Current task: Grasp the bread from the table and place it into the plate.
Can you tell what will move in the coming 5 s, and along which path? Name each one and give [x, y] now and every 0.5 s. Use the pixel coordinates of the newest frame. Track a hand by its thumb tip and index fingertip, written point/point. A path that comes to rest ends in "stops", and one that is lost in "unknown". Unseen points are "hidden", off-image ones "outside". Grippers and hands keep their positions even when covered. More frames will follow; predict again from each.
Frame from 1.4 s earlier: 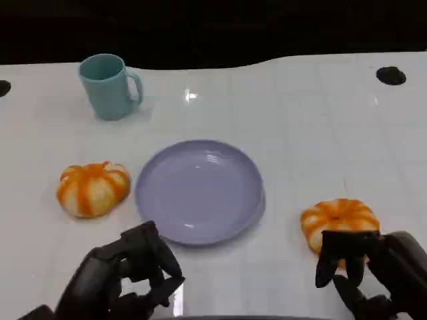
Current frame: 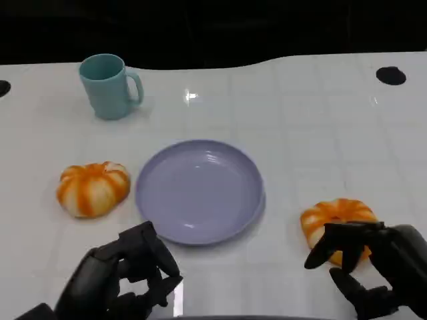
orange striped bread roll: [340, 233] [340, 233] [340, 233] [340, 233] [337, 223] [332, 215] [304, 189] [244, 171] [215, 177] [211, 193] [209, 199]
left robot hand: [181, 277]/[177, 275] [181, 276]/[176, 274] [182, 275]/[177, 273] [183, 277]/[179, 274] [183, 276]/[179, 274] [184, 277]/[180, 275] [185, 278]/[181, 276] [188, 281]/[184, 278] [192, 283]/[188, 280] stops
right robot hand: [331, 269]/[306, 267] [334, 265]/[307, 202] [342, 273]/[312, 189] [337, 274]/[307, 205] [329, 255]/[309, 213] [323, 242]/[308, 215] [293, 220]/[283, 196] [234, 203]/[224, 179] [209, 203]/[194, 174] [215, 208]/[186, 157] [237, 219]/[208, 154]

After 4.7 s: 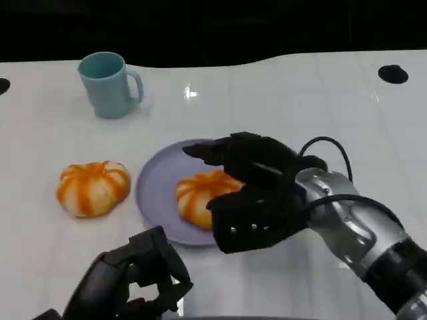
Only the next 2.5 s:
left robot hand: [192, 284]/[188, 281] [193, 282]/[189, 279] [193, 280]/[189, 278] [191, 278]/[187, 276] [188, 278]/[184, 276] [185, 279]/[181, 276]
right robot hand: [217, 209]/[183, 149] [250, 225]/[224, 156] [289, 241]/[268, 201] [324, 255]/[305, 260] [328, 265]/[310, 271] [331, 271]/[313, 277]

